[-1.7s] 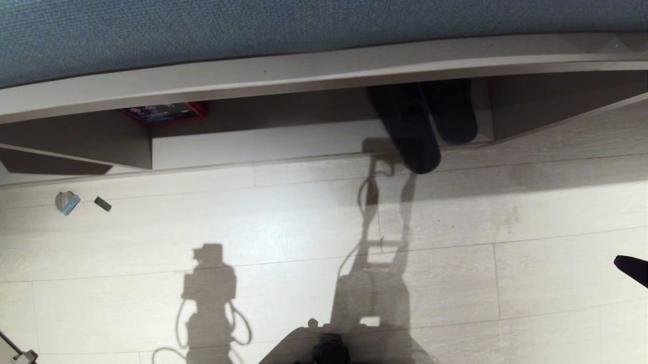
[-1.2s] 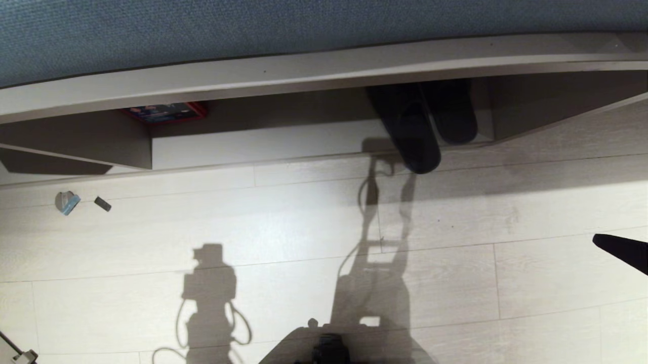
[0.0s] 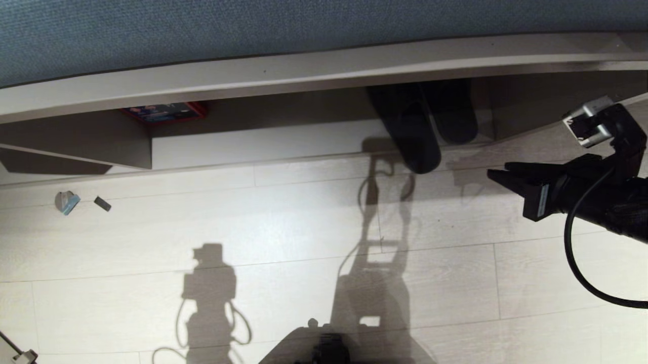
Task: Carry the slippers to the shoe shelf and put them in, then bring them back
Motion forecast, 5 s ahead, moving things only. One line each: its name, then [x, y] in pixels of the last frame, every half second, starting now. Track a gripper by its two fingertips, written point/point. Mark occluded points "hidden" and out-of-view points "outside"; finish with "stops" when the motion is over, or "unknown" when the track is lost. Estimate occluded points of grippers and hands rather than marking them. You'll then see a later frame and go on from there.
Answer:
robot's right gripper: [494, 169]/[510, 163] [460, 150]/[502, 136] [435, 136]/[483, 124] [419, 126]/[467, 116] [420, 116]/[468, 111] [422, 93]/[472, 90] [415, 85]/[464, 85] [411, 80]/[458, 80] [425, 80]/[440, 80] [439, 72]/[440, 72] [423, 81]/[425, 81]

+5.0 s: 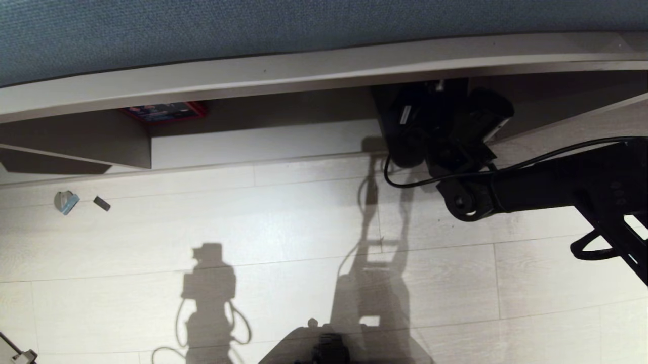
dark gray slipper: [399, 115] [404, 139] [409, 162] [474, 191] [547, 220] [640, 150] hidden hidden hidden [600, 345] [587, 349]
dark gray slipper: [437, 105] [451, 126] [465, 147] [527, 160] [597, 172] hidden hidden hidden hidden [633, 318] [627, 325]
robot's right gripper: [423, 81]/[425, 81] [420, 102]/[422, 101] [437, 128]/[439, 128] [471, 164]/[473, 163] [563, 180]/[565, 180] outside outside outside outside outside outside

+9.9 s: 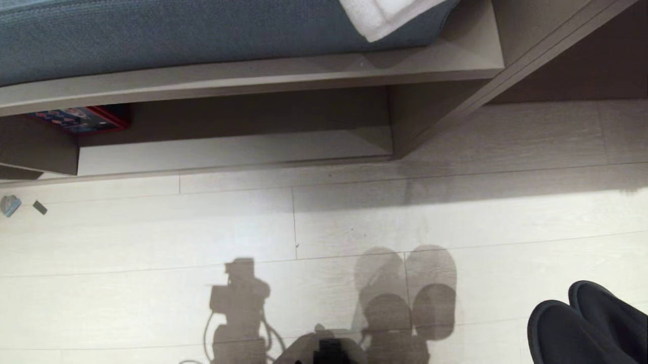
dark gray slipper: [579, 351] [551, 281] [522, 210] [521, 208] [491, 198] [466, 207] [457, 206] [452, 227] [447, 226] stops
dark gray slipper: [621, 328] [589, 255] [557, 183] [570, 188] [534, 181] [506, 188] [485, 177] stops
robot's right gripper: outside [628, 277]/[630, 277] [535, 176]/[536, 175] [546, 181]/[548, 180] [512, 177]/[514, 176] [487, 187]/[489, 187] [470, 187]/[502, 182] [466, 217]/[511, 207] [470, 250]/[519, 238] [469, 263]/[519, 249] [523, 249]/[546, 244]

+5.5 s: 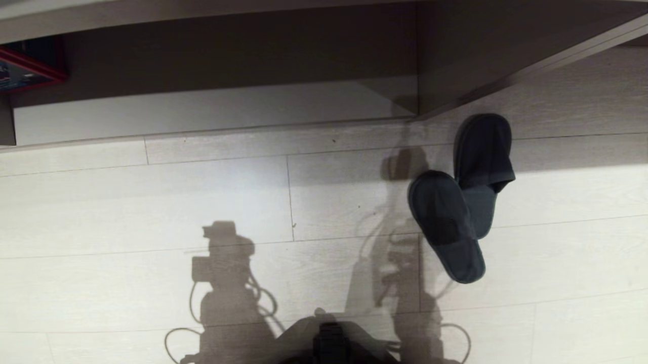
dark gray slipper: [445, 224] [445, 224] [445, 224] [445, 224] [443, 226] [435, 236] [428, 247] [421, 258] [416, 269] [412, 281] [409, 294]
dark gray slipper: [482, 175] [482, 175] [482, 175] [482, 175] [478, 178] [464, 190] [450, 204] [440, 217] [432, 230] [425, 245] [421, 258]

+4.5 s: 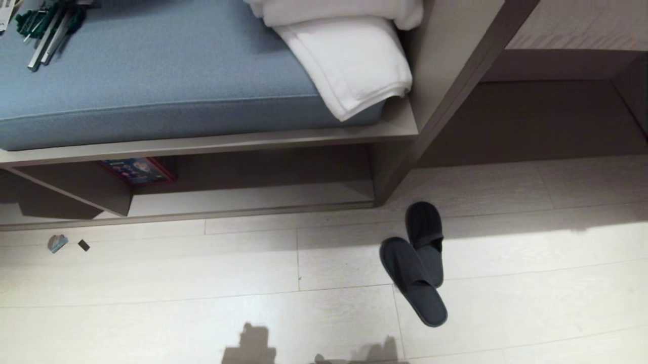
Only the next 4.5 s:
dark gray slipper: [412, 280] [410, 293] [407, 306] [405, 319] [404, 333] [401, 344] [399, 353] stops
dark gray slipper: [425, 244] [421, 257] [417, 271] [414, 285] [411, 300] [409, 315] [408, 329] [408, 336] stops

